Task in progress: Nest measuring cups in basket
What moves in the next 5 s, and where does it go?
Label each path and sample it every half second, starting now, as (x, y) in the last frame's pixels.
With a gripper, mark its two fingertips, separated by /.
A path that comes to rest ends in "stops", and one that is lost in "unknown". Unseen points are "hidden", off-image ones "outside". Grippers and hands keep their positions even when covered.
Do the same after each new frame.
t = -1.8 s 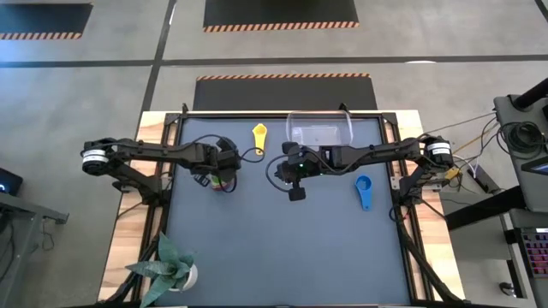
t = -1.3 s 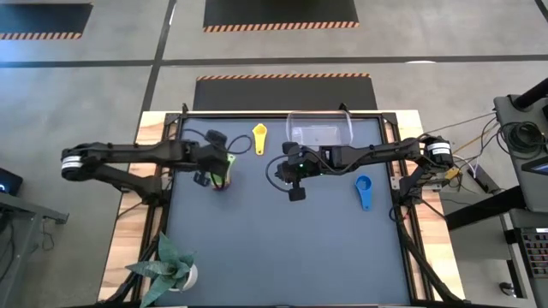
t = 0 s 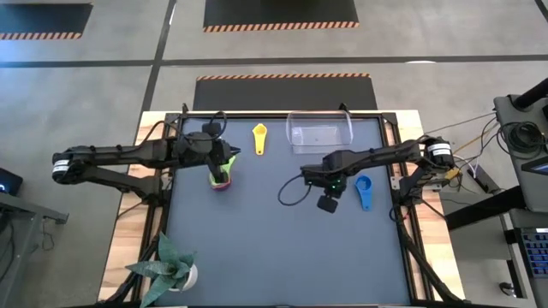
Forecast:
blue measuring cup: (364, 191) (364, 191) (364, 191) (364, 191) (365, 190) (365, 189) hidden hidden (285, 151) (274, 150) (261, 149)
robot's left gripper: (240, 150)/(240, 150) (240, 150)/(240, 150) (240, 150)/(240, 150) (240, 150)/(240, 150) (240, 150)/(240, 150) (240, 150)/(240, 150) (241, 149)/(241, 149) (240, 144)/(240, 144) (231, 142)/(231, 142) (224, 140)/(224, 140) (216, 137)/(216, 137)
robot's right gripper: (333, 194)/(333, 194) (360, 195)/(360, 195) (366, 198)/(372, 193) (359, 201)/(372, 193) (361, 203)/(372, 195) (364, 201)/(370, 197) (346, 193)/(352, 188) (313, 177)/(316, 170) (291, 163)/(292, 155) (277, 156)/(277, 148) (263, 154)/(262, 146)

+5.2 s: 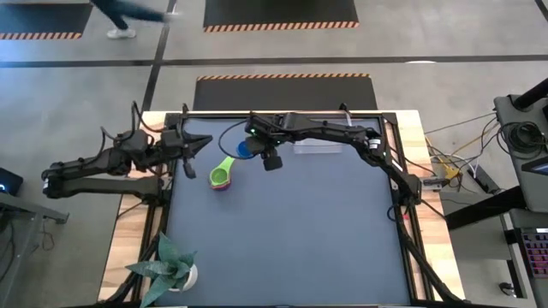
blue measuring cup: (255, 148) (245, 146) (240, 151) (234, 154) (229, 158) (224, 162) (221, 166) (221, 169) stops
robot's right gripper: (260, 152)/(258, 144) (248, 147)/(245, 140) (242, 152)/(238, 144) (236, 155)/(232, 147) (230, 159)/(226, 151) (225, 162)/(221, 155) (219, 164)/(216, 156) (221, 167)/(217, 160) (229, 167)/(225, 160) stops

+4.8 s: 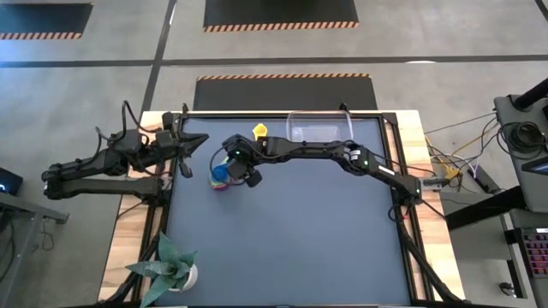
robot's left gripper: (208, 135)/(208, 135) (208, 135)/(208, 135) (208, 135)/(208, 135) (208, 135)/(208, 135) (208, 135)/(208, 135) (208, 135)/(208, 135) (209, 136)/(209, 136) (217, 136)/(217, 136) (240, 138)/(240, 138) (258, 138)/(258, 138) (262, 139)/(262, 139)
robot's right gripper: (232, 169)/(228, 162) (231, 166)/(227, 157) (234, 161)/(232, 157) (237, 165)/(237, 165) (236, 160)/(236, 160) (235, 158)/(235, 158) (245, 158)/(245, 158) (263, 174)/(263, 174) (275, 180)/(275, 180) (288, 171)/(288, 171) (291, 170)/(291, 170)

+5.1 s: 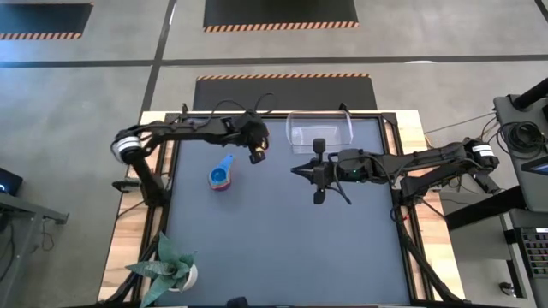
yellow measuring cup: (259, 138) (260, 138) (261, 138) (261, 139) (261, 141) (258, 146) (255, 153) (255, 157) stops
robot's left gripper: (263, 141)/(263, 141) (266, 139)/(266, 139) (265, 137)/(267, 140) (266, 134)/(268, 138) (267, 138)/(268, 140) (266, 142)/(266, 142) (261, 157)/(261, 157) (263, 157)/(263, 161) (266, 158)/(265, 163) stops

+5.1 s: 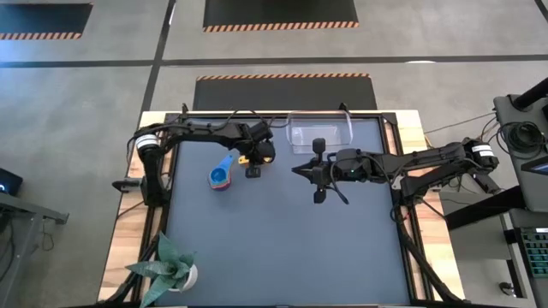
yellow measuring cup: (256, 158) (259, 167) (238, 171) (221, 173) stops
robot's left gripper: (265, 163)/(265, 163) (262, 176)/(262, 176) (220, 178)/(220, 178) (209, 179)/(209, 179) (211, 177)/(211, 177) (212, 175)/(210, 176) (208, 171)/(207, 171) (201, 174)/(201, 174) (198, 172)/(198, 172) (203, 163)/(203, 163) (211, 155)/(211, 155)

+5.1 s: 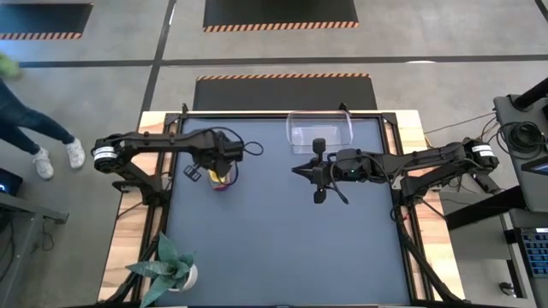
robot's left gripper: (208, 158)/(208, 158) (201, 169)/(201, 169) (206, 166)/(206, 166) (213, 159)/(213, 159) (211, 158)/(211, 158) (213, 158)/(213, 158) (209, 157)/(209, 157) (211, 158)/(211, 158) (214, 157)/(214, 157) stops

